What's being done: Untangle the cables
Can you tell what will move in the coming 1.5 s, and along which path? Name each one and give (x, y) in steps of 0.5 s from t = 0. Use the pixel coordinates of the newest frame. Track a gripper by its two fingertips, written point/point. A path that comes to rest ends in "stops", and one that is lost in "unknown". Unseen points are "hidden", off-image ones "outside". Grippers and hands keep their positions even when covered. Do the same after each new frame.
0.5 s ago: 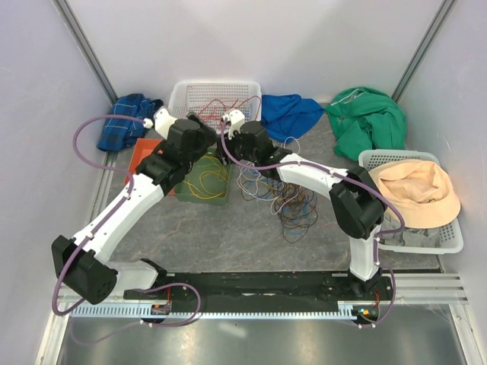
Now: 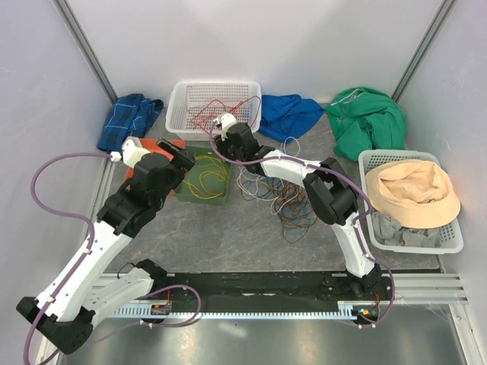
red cable: (224, 115) (222, 114) (215, 111) (220, 114)
robot's left gripper: (175, 172)/(191, 152) (169, 186)/(186, 166) (171, 194)/(189, 175) (175, 198)/(193, 181)
robot's right gripper: (220, 152)/(226, 148) (215, 136)/(215, 136) (200, 99)/(223, 90) (216, 125)/(241, 118)

